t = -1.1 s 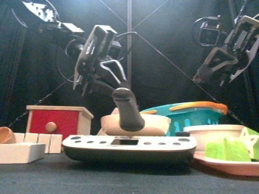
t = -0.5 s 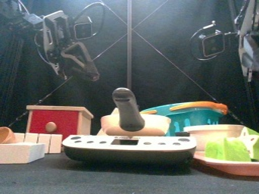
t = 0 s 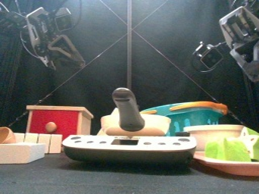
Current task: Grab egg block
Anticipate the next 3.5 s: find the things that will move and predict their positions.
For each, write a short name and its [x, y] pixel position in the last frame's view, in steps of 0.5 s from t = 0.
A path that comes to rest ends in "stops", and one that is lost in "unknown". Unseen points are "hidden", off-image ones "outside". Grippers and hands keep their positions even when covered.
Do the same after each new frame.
robot's left gripper: [73, 55] [65, 61] [66, 62] [64, 48] [61, 46] [62, 47] [62, 49] [62, 50]
robot's right gripper: [257, 65] outside outside outside outside outside outside outside

